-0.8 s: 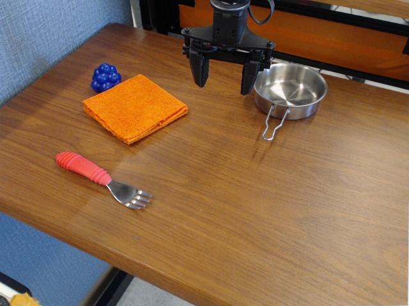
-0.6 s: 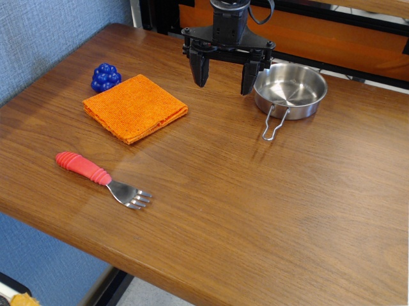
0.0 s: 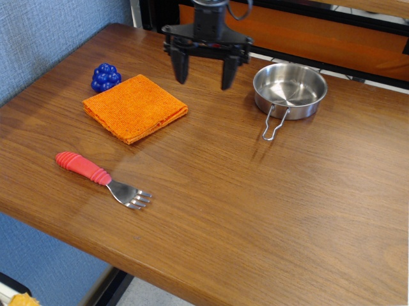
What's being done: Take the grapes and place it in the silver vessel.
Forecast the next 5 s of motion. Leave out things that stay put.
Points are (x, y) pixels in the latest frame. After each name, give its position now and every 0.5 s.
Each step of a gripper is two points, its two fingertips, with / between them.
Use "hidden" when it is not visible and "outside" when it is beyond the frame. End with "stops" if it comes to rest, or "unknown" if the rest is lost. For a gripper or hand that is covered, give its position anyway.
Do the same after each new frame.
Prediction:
blue toy grapes: (106, 78) (106, 78) (106, 78) (106, 78) (107, 78) (104, 73) (129, 63) (199, 54) (269, 45) (292, 66) (288, 84)
black robot gripper: (181, 83)/(226, 89) (124, 63)/(167, 67) (87, 61)/(129, 63) (80, 69)/(120, 69) (88, 83)/(126, 81) (86, 82)/(123, 82) (109, 71)/(147, 74) (179, 61)/(216, 66) (248, 52)/(286, 59) (270, 72)/(308, 80) (267, 81)/(307, 90)

